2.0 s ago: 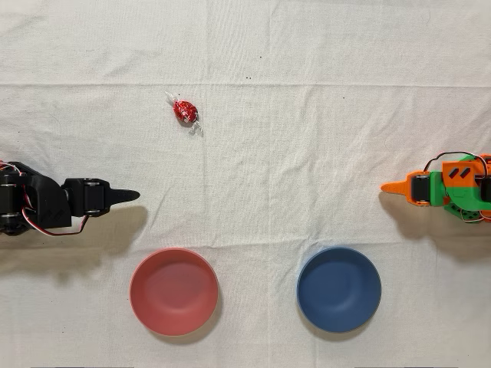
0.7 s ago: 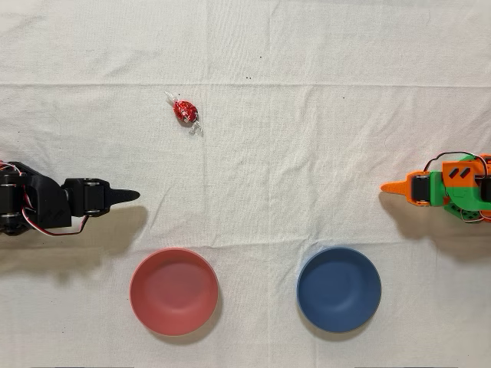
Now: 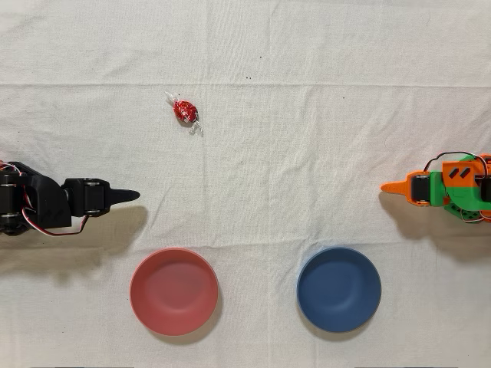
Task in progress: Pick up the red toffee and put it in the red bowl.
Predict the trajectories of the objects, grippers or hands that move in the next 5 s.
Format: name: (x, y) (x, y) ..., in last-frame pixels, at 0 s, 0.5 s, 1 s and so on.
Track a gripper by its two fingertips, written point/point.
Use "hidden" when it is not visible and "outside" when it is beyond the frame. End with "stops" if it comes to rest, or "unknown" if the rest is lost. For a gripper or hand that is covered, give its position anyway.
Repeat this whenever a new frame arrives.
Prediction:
gripper: (136, 194)/(136, 194) (136, 194)/(136, 194) (136, 190)/(136, 190) (139, 190)/(139, 190) (150, 163)/(150, 163) (154, 127)/(154, 127) (162, 125)/(163, 123) (163, 123)/(176, 93) (175, 119)/(188, 88) (182, 119)/(195, 89) (188, 124)/(197, 105)

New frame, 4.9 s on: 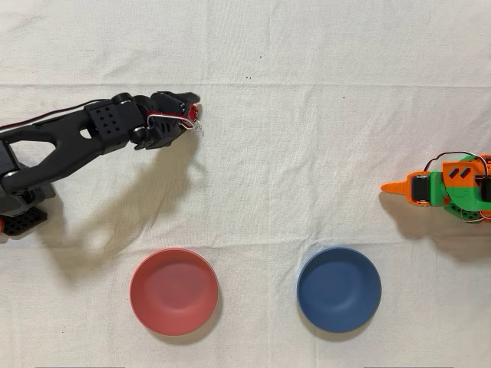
red wrapped toffee: (186, 112) (189, 114) (190, 113) (195, 112) (195, 111) (191, 116) (185, 120) (179, 136) (182, 202) (178, 272) (174, 300)
gripper: (188, 124)/(199, 100) (189, 123)/(192, 116) (190, 123)/(194, 113) (185, 124)/(196, 99) (188, 121)/(197, 98) (188, 120)/(190, 116) (186, 122)/(188, 117) (181, 134)/(184, 129) (188, 189)/(191, 185) (188, 280)/(192, 278) (176, 305)/(181, 303)

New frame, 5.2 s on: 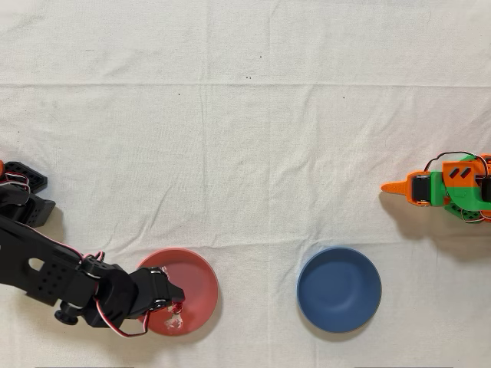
red wrapped toffee: (173, 301) (174, 308) (180, 292) (188, 281) stops
gripper: (178, 301)/(183, 300) (179, 308)/(187, 305) (182, 310)/(212, 305) (179, 317)/(209, 313) (180, 321)/(187, 321) (172, 274)/(172, 274) (159, 227)/(159, 227) (144, 204)/(144, 204) (139, 198)/(139, 198) stops

